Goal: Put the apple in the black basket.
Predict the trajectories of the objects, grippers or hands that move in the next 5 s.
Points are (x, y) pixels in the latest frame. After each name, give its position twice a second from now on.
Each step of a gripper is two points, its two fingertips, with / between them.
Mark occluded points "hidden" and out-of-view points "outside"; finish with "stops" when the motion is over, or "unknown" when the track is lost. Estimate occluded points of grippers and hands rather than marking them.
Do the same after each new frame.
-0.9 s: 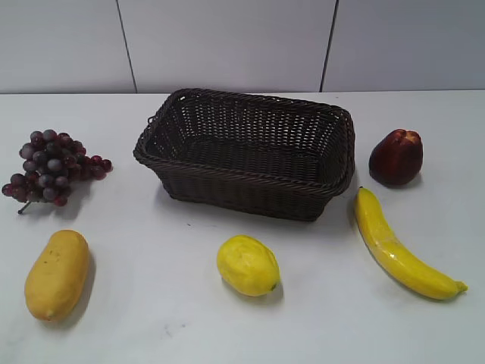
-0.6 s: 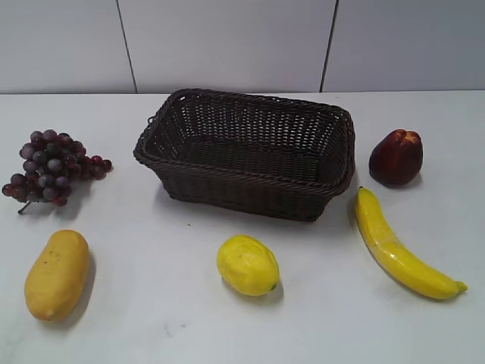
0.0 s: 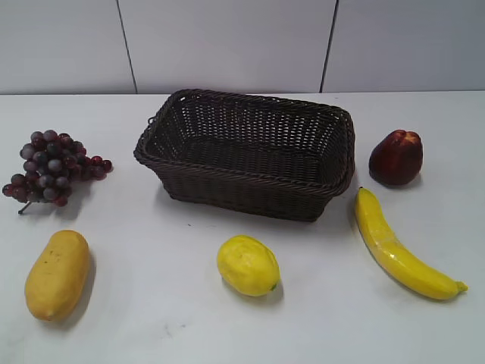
dark red apple: (396, 157) (396, 157) (396, 157) (396, 157) (396, 157) (397, 157) (397, 144) (376, 36) (266, 106) (262, 151) (262, 150)
robot's right gripper: outside outside outside (457, 123)/outside (410, 130)/(456, 129) (389, 152)/(429, 151) (389, 147)/(426, 146) (366, 30)/(407, 25) (256, 110)/(289, 97) (252, 156)/(282, 140) (250, 114)/(285, 96)

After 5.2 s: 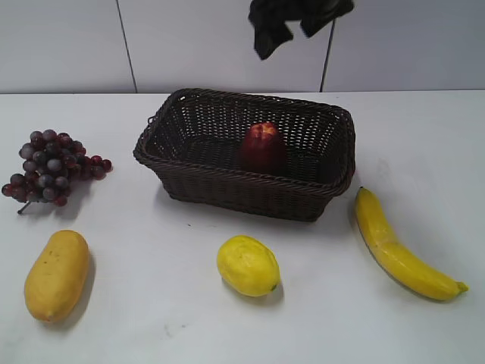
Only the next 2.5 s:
robot's right gripper: (272, 58)/(311, 37) (467, 20)/outside outside outside stops

